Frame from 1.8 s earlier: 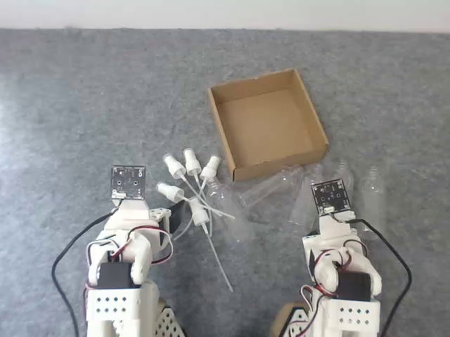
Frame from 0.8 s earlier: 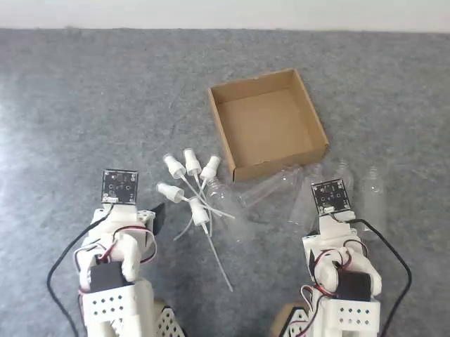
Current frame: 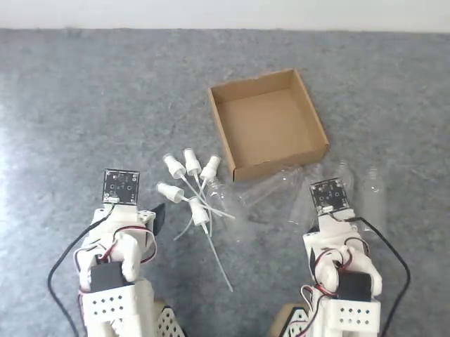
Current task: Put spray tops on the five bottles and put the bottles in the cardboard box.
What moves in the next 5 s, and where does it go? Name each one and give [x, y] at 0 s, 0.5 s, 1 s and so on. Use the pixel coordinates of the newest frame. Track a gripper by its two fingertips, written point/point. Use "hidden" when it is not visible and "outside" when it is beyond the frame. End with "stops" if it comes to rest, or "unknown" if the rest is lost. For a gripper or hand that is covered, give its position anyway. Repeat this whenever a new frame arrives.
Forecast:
white spray top: [184, 198] [184, 198] [184, 198] [184, 198] [181, 206] [180, 206] [175, 206] [167, 204] [148, 201] [149, 201] hidden
clear plastic bottle: [373, 204] [373, 204] [373, 204] [373, 204] [379, 206] [389, 209] stops
left gripper: [131, 203]/[165, 203] [131, 203]/[165, 203] [131, 203]/[165, 203] [131, 203]/[165, 203] [133, 193]/[165, 196] [142, 180]/[180, 183] [151, 188]/[176, 187] [150, 185]/[167, 185] [148, 182]/[163, 187] [150, 182]/[165, 187] [141, 163]/[157, 167]
right gripper: [321, 218]/[335, 216] [328, 209]/[347, 205] [345, 198]/[368, 197] [361, 188]/[389, 188] [357, 204]/[393, 203] [366, 210]/[403, 206] [366, 210]/[403, 206] [366, 215]/[402, 205] [369, 217]/[404, 206] [370, 218]/[404, 206] [374, 218]/[402, 208]

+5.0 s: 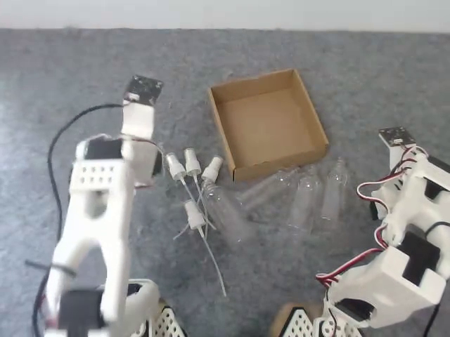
white spray top: hidden hidden hidden hidden hidden [141, 181] [147, 188] [149, 189] [151, 191] stops
clear plastic bottle: [391, 210] [390, 208] [389, 207] hidden hidden [375, 244] hidden hidden hidden hidden hidden
left gripper: [141, 163]/[157, 167] [148, 173]/[164, 178] [152, 176]/[168, 181] [150, 170]/[167, 174] [145, 151]/[164, 155] [143, 135]/[161, 138] [149, 149]/[167, 153] [151, 153]/[169, 157] [153, 157]/[170, 161] [155, 161]/[172, 165] [155, 161]/[172, 165]
right gripper: [374, 218]/[402, 208] [375, 206]/[401, 200] [375, 196]/[400, 191] [376, 186]/[400, 181] [368, 171]/[390, 166] [390, 175]/[411, 172] [415, 223]/[441, 214] outside outside [398, 210]/[433, 215] [395, 202]/[427, 219]

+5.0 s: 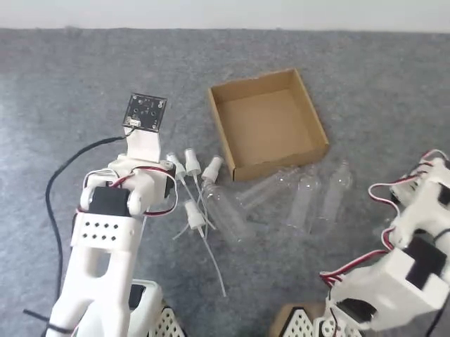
white spray top: [153, 192] [153, 192] [153, 192] [153, 192] [153, 192] [153, 192] [153, 192] [153, 192] [151, 178] [150, 163] [149, 145]
left gripper: [155, 161]/[172, 165] [155, 161]/[172, 165] [155, 161]/[172, 165] [155, 161]/[172, 165] [155, 161]/[172, 165] [155, 161]/[172, 165] [155, 161]/[172, 165] [155, 161]/[172, 165] [151, 141]/[168, 144] [147, 122]/[164, 123] [142, 100]/[160, 100]
right gripper: [395, 202]/[427, 219] [395, 193]/[429, 200] [400, 200]/[420, 192] [411, 226]/[399, 198] [404, 225]/[406, 199] [380, 220]/[413, 206] [392, 200]/[416, 208] [380, 195]/[405, 194] [365, 181]/[390, 178] [350, 167]/[376, 163] [326, 159]/[352, 153]

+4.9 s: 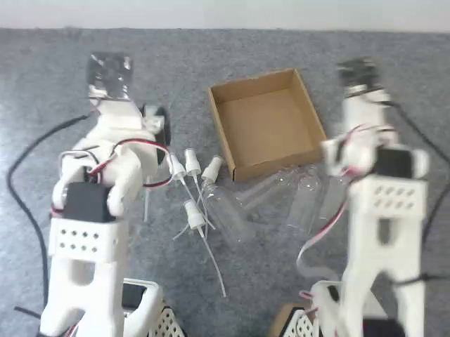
white spray top: [148, 151] [153, 122] [158, 93] [175, 105] [195, 127] [194, 143] [203, 154] [214, 148] [229, 114] [205, 115] [222, 95]
clear plastic bottle: hidden hidden [225, 188] [226, 188] [226, 189] [224, 185] [224, 184] [232, 178] [241, 145] [219, 143] [232, 124]
left gripper: [143, 106]/[161, 107] [137, 78]/[154, 75] [131, 50]/[147, 44] [151, 65]/[167, 59] [177, 91]/[193, 87] [177, 113]/[193, 111] [184, 123]/[202, 120] [181, 127]/[212, 133] [178, 155]/[227, 172] [181, 150]/[221, 187] [176, 146]/[213, 172]
right gripper: [337, 156]/[364, 151] [278, 173]/[304, 160] [219, 190]/[245, 169] [208, 193]/[233, 171] [208, 194]/[233, 171] [200, 190]/[226, 159] [199, 183]/[223, 152] [207, 173]/[234, 146] [212, 132]/[244, 115] [189, 132]/[224, 116] [205, 108]/[241, 95]

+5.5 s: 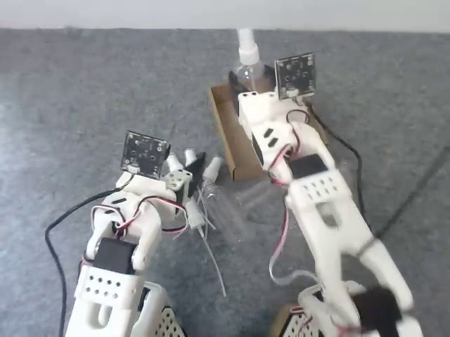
white spray top: [251, 66] [250, 69] [273, 65] [273, 66] [273, 66] [273, 66] [272, 65] [257, 66] [236, 70] [232, 78] [231, 83]
clear plastic bottle: [255, 98] [255, 98] [275, 95] [275, 98] [275, 98] [275, 98] [274, 97] [261, 96] [241, 98] [237, 104] [236, 108]
cardboard box: [268, 124] [268, 124] [268, 124] [267, 125] [264, 128] [262, 133] stops
left gripper: [170, 145]/[205, 152] [171, 144]/[196, 148] [187, 132]/[224, 132] [213, 142]/[241, 146] [212, 151]/[228, 156] [208, 153]/[224, 161] [182, 139]/[209, 145] [135, 138]/[175, 137] [120, 164]/[162, 161] stops
right gripper: [231, 72]/[268, 66] [233, 75]/[266, 71] [254, 71]/[290, 68] [254, 74]/[290, 71] [253, 74]/[289, 71] [254, 74]/[289, 72] [253, 73]/[289, 70] [239, 74]/[273, 69] [218, 78]/[250, 72] [215, 85]/[247, 79] [215, 90]/[245, 84]

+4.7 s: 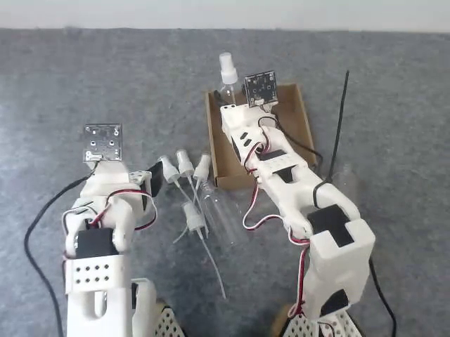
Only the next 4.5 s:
white spray top: [231, 84] [231, 83] [231, 83] [231, 84] [231, 84] [236, 84] [237, 85] stops
right gripper: [215, 91]/[246, 84] [214, 89]/[245, 84] [215, 90]/[245, 84] [216, 90]/[245, 85] [216, 91]/[245, 86] [220, 93]/[251, 87] [221, 95]/[253, 88] [222, 100]/[256, 92] [222, 99]/[257, 92] [221, 96]/[256, 88]

